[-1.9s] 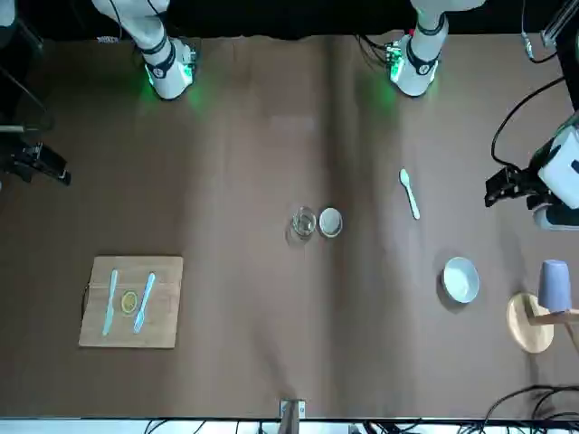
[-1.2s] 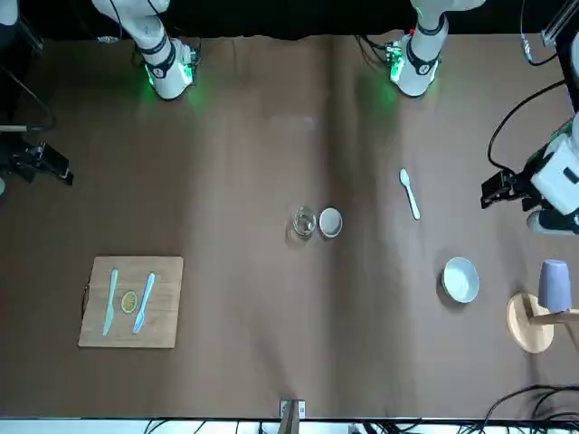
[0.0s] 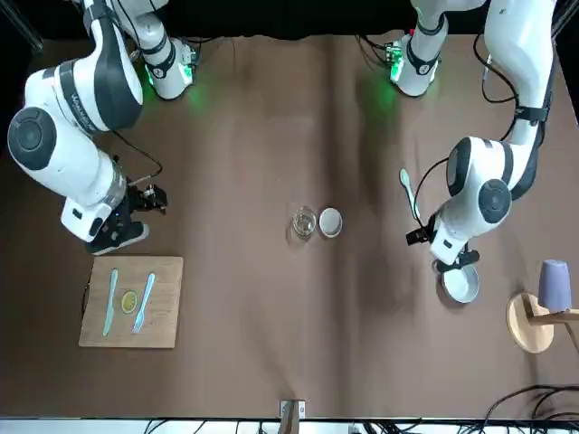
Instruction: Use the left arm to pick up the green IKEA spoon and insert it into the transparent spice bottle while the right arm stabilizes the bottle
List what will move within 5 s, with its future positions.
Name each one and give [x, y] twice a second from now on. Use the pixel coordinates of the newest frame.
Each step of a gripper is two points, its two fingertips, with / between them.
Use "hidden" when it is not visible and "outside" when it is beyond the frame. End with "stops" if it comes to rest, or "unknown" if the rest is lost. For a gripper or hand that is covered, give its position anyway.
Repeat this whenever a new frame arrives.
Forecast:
green plastic spoon: [409, 192] [409, 192] [409, 192] [409, 192] [409, 192] [409, 192] [408, 192] [407, 194] [403, 206] [399, 216] [392, 220]
left gripper: [165, 213]/[166, 200] [173, 221]/[172, 196] [189, 231]/[186, 194] [218, 243]/[213, 204] [252, 240]/[247, 203] [269, 239]/[266, 203] [277, 239]/[275, 205] [280, 241]/[278, 207] [289, 241]/[287, 208] [295, 242]/[295, 209] [302, 241]/[301, 208]
right gripper: [408, 245]/[407, 236] [403, 235]/[414, 227] [400, 229]/[420, 220] [402, 228]/[424, 219] [403, 224]/[425, 215] [405, 219]/[423, 211] [408, 216]/[420, 210] [410, 216]/[416, 212] [406, 227]/[412, 224] [398, 235]/[404, 231] [385, 236]/[392, 232]

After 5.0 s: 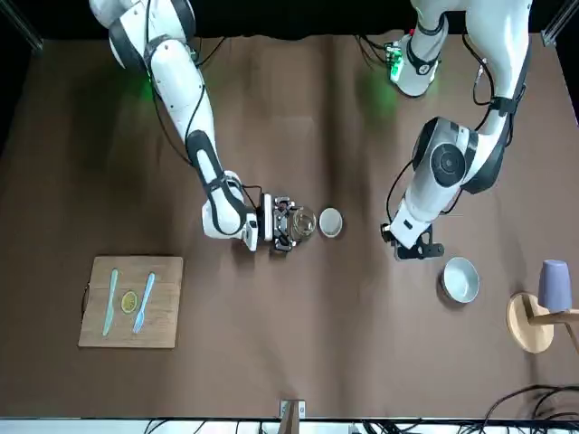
green plastic spoon: [392, 220] [378, 217] [373, 215] [369, 213] [361, 215] [352, 217] [342, 220] [324, 216] [312, 210] [308, 209] [307, 204]
right gripper: [385, 236]/[392, 232] [372, 234]/[378, 230] [368, 231]/[374, 228] [364, 230]/[370, 227] [359, 230]/[364, 227] [348, 232]/[354, 227] [337, 234]/[342, 227] [319, 226]/[322, 219] [306, 212]/[308, 205] [304, 210]/[306, 203] [303, 203]/[306, 197]

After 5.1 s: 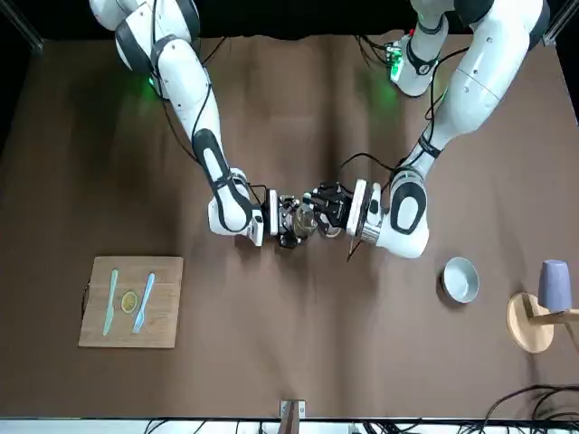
green plastic spoon: [307, 203] [308, 201] [309, 206] [309, 212] [310, 221] stops
left gripper: [306, 236]/[305, 209] [306, 236]/[305, 209] [306, 236]/[305, 209] [306, 236]/[305, 209] [306, 236]/[305, 209] [305, 238]/[304, 208] [301, 240]/[300, 207] [286, 243]/[285, 210] [268, 249]/[266, 216] [247, 253]/[246, 218] [202, 269]/[205, 234]
right gripper: [303, 201]/[306, 195] [306, 197]/[308, 191] [306, 203]/[308, 197] [307, 211]/[310, 197] [311, 227]/[315, 191] [314, 230]/[322, 192] [323, 228]/[338, 184] [357, 226]/[357, 179] [377, 227]/[367, 185] [406, 228]/[384, 197] [447, 228]/[417, 209]

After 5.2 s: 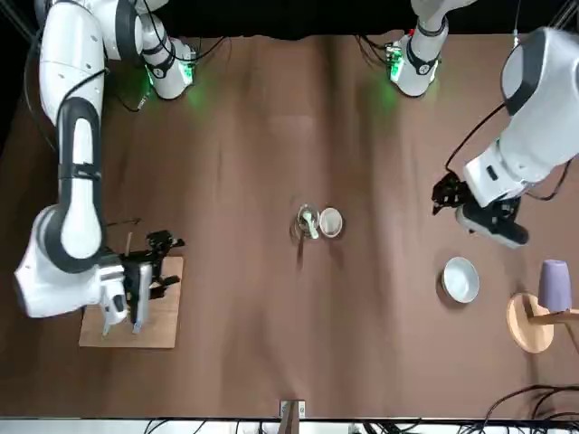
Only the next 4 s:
left gripper: [179, 278]/[185, 243] [150, 278]/[161, 248] [138, 246]/[149, 237] [119, 226]/[125, 220] [105, 224]/[109, 217] [92, 224]/[95, 216] [81, 223]/[83, 214] [73, 224]/[74, 215] [67, 227]/[69, 218]
right gripper: [466, 229]/[433, 213] [486, 203]/[456, 188] [462, 184]/[462, 172] [479, 188]/[479, 178] [480, 188]/[479, 178] stops

